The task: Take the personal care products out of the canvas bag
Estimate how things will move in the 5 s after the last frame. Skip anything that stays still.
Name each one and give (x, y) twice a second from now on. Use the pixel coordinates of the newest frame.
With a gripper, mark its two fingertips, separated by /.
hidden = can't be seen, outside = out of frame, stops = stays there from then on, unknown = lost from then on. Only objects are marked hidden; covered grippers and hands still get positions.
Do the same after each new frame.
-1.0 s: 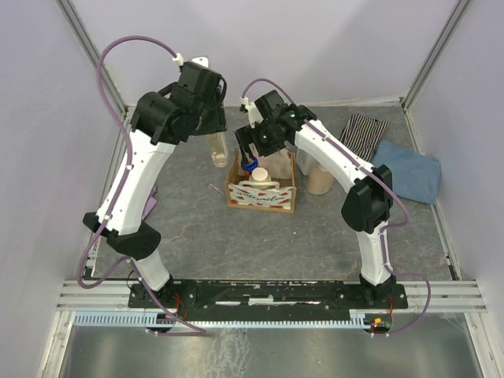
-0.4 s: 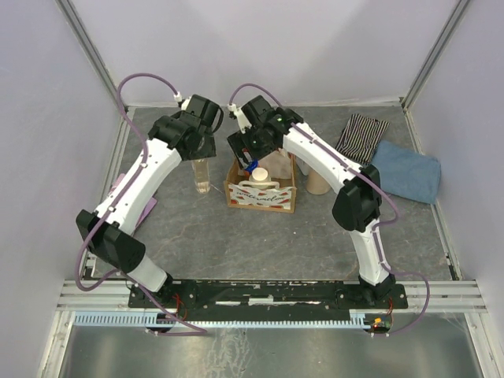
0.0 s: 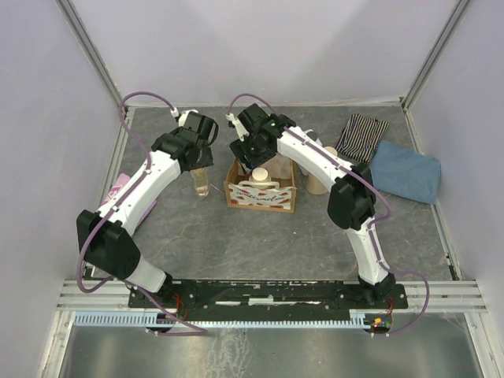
orange pump bottle with blue top: (250, 170) (253, 167) (261, 161) (281, 159) (317, 198) (325, 210) stops
pale green bottle with cream cap: (260, 183) (260, 183) (260, 183) (260, 183) (260, 183) (260, 183) (259, 174) (248, 155) (206, 141) (200, 152) (207, 165)
robot's left gripper: (190, 164)/(205, 161) (192, 173)/(207, 170) (186, 173)/(207, 166) (204, 134)/(225, 127) (248, 163)/(269, 162) (251, 175)/(269, 176) (251, 175)/(266, 176) (250, 132)/(267, 132) (192, 123)/(208, 119) (191, 141)/(205, 136) (196, 154)/(213, 150)
robot's right gripper: (245, 172)/(259, 163) (248, 171)/(261, 162) (252, 153)/(266, 145) (275, 143)/(292, 134) (309, 187)/(326, 179) (319, 202)/(335, 196) (318, 204)/(335, 201) (317, 198)/(338, 195) (314, 185)/(336, 182) (302, 178)/(327, 173) (289, 170)/(316, 164)

